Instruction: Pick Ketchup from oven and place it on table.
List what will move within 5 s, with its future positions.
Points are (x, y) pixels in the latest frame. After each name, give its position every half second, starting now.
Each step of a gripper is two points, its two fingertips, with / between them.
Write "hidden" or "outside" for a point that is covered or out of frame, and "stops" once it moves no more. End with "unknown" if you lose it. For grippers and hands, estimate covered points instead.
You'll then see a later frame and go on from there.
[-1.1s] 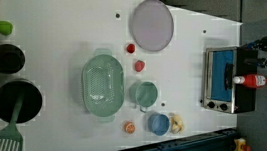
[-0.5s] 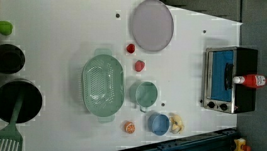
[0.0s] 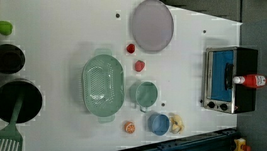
red ketchup bottle: (251, 80) (251, 80) (251, 80) (251, 81) (252, 82) (253, 81) hidden hidden (244, 62) (196, 78) (175, 81)
black robot gripper: outside outside outside (257, 72)/(256, 94) (256, 75)/(256, 94) (256, 75)/(256, 90) outside outside outside (190, 70)/(202, 82) (171, 74)/(182, 86)

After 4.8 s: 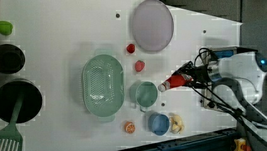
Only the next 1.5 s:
red ketchup bottle: (176, 81) (172, 80) (170, 79) (169, 79)
black robot gripper: (172, 75)/(184, 86) (168, 74)/(179, 86) (177, 69)/(186, 83) outside

